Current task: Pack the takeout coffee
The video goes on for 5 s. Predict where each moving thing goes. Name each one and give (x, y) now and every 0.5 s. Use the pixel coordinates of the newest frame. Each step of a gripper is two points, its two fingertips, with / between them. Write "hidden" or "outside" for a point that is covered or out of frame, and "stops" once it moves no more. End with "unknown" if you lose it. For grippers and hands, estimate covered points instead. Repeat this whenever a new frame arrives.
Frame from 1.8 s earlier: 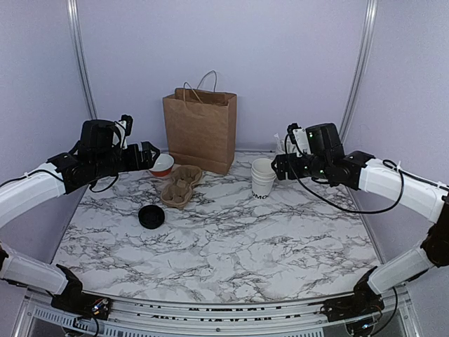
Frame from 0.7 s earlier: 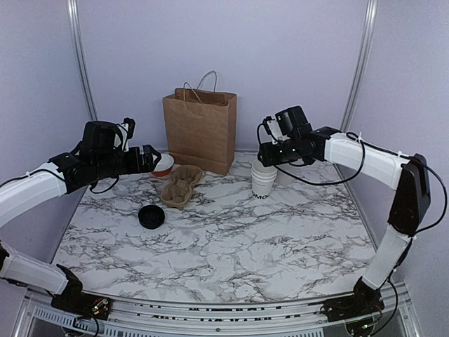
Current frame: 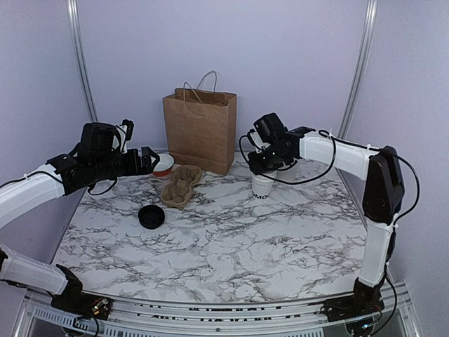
white paper cup: (263, 175) (264, 175) (264, 175) (262, 175) (264, 174) (265, 169) (267, 164) (269, 160) (269, 160) (267, 158) (258, 170)
robot's right gripper: (251, 169)/(258, 167) (253, 168)/(256, 168) (254, 167)/(254, 167) (251, 163)/(251, 163) (253, 161)/(253, 161) (256, 155)/(256, 155) (258, 151)/(258, 151) (259, 150)/(259, 150) (259, 149)/(259, 149) (257, 151)/(257, 151) (244, 154)/(244, 154)

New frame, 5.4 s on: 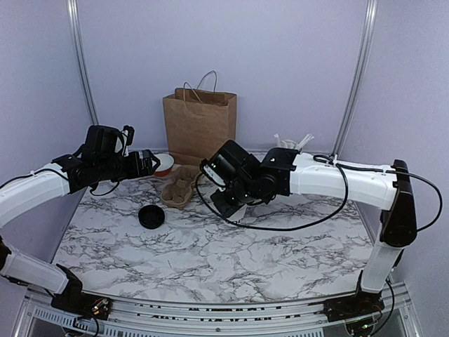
white paper cup: (235, 209) (225, 225) (218, 232) (210, 237) (203, 239) stops
robot's left gripper: (135, 168)/(159, 163) (135, 170)/(159, 164) (135, 175)/(158, 169) (133, 180)/(157, 174) (130, 187)/(154, 181) (124, 198)/(137, 194) (131, 214)/(140, 212) (137, 213)/(145, 211) (137, 214)/(145, 213) (138, 214)/(145, 213) (141, 213)/(143, 213)
robot's right gripper: (221, 201)/(221, 201) (214, 216)/(214, 216) (211, 218)/(213, 217) (201, 227)/(204, 225) (194, 232)/(198, 228) (195, 209)/(206, 204) (220, 166)/(233, 165) (221, 172)/(233, 171) stops

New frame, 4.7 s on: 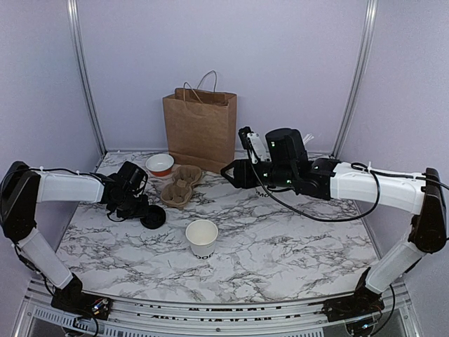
black cup lid: (153, 216) (153, 213) (160, 218) (161, 220) (161, 220) (161, 220) (162, 220) (162, 219) (162, 219) (162, 218) (163, 214)
black cup lid: (153, 218) (154, 217) (160, 221) (161, 222) (161, 222) (161, 222) (161, 222) (162, 222) (162, 221) (162, 220) (163, 216)
robot's left gripper: (140, 213)/(144, 213) (142, 213)/(142, 213) (142, 211)/(142, 211) (145, 209)/(147, 209) (149, 211)/(155, 211) (145, 218)/(153, 218) (148, 219)/(152, 218) (149, 218)/(151, 218) stops
robot's right gripper: (222, 172)/(234, 171) (222, 172)/(234, 171) (220, 173)/(233, 172) (205, 179)/(217, 177) (198, 188)/(210, 186) (199, 191)/(211, 189) (201, 196)/(214, 194) (201, 197)/(214, 194) (202, 198)/(215, 196) (202, 198)/(214, 195) (197, 192)/(209, 189)

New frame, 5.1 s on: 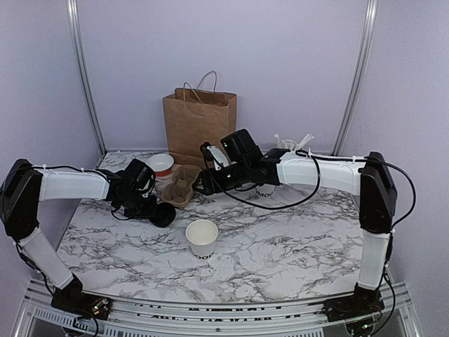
black cup lid: (163, 213) (171, 213) (188, 203) (212, 199) (216, 201) (216, 205) (218, 209) (217, 209) (217, 209) stops
black cup lid: (163, 216) (171, 216) (188, 205) (212, 201) (216, 203) (216, 207) (218, 211) stops
robot's left gripper: (152, 215)/(153, 215) (159, 216)/(160, 216) (176, 204)/(177, 204) (200, 198)/(201, 198) (206, 201)/(207, 201) (205, 203)/(206, 203) (206, 204)/(208, 204) (204, 202)/(211, 203) (200, 203)/(207, 204) (199, 203)/(206, 204) (198, 195)/(205, 195)
robot's right gripper: (193, 189)/(206, 186) (183, 203)/(196, 199) (196, 204)/(209, 200) (221, 196)/(232, 195) (229, 193)/(234, 193) (229, 196)/(230, 196) (230, 198)/(230, 198) (230, 199)/(233, 199) (225, 209)/(233, 208) (228, 206)/(230, 206) (229, 205)/(231, 205)

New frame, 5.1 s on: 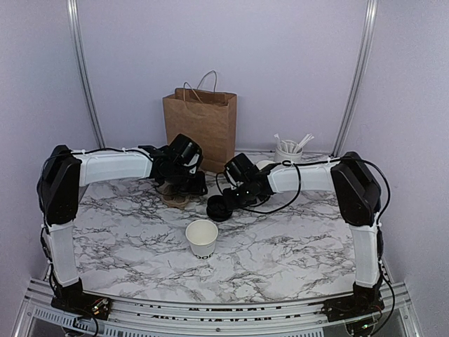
black cup lid: (219, 206) (219, 201) (219, 194) (218, 191) (217, 188) (217, 188) (201, 164) (189, 153) (199, 160) (204, 169) (202, 172)
robot's left gripper: (198, 193)/(206, 193) (203, 196)/(212, 194) (202, 194)/(211, 191) (207, 196)/(215, 192) (213, 195)/(218, 191) (212, 194)/(215, 192) (193, 162)/(197, 162) (175, 152)/(179, 154) (177, 152)/(180, 156) (186, 161)/(189, 164) (193, 168)/(196, 171)
robot's right gripper: (229, 204)/(231, 204) (229, 200)/(230, 200) (228, 193)/(230, 193) (228, 191)/(229, 190) (228, 187)/(229, 187) (225, 181)/(232, 181) (223, 153)/(234, 154) (212, 139)/(220, 146) (205, 138)/(210, 153) (207, 144)/(211, 161) (203, 156)/(208, 173)

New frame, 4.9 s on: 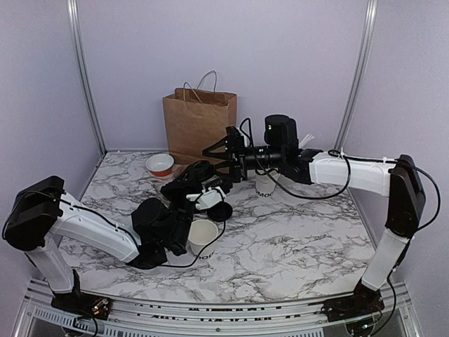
black cup lid: (202, 171) (203, 175) (202, 176) (202, 177) (212, 169) (215, 174) (201, 214) (200, 219) (200, 224) stops
robot's left gripper: (192, 168)/(195, 171) (196, 172)/(199, 176) (196, 175)/(201, 182) (184, 167)/(199, 188) (177, 173)/(198, 201) (158, 170)/(186, 186) (161, 202)/(181, 195) (165, 215)/(184, 207) (166, 218)/(186, 210) (166, 224)/(185, 216) (167, 225)/(186, 217)
robot's right gripper: (204, 153)/(209, 170) (201, 165)/(205, 177) (201, 170)/(203, 175) (203, 171)/(204, 175) (213, 161)/(215, 165) (215, 168)/(217, 172) (199, 208)/(201, 211) (199, 215)/(201, 218) (197, 219)/(199, 221) stops

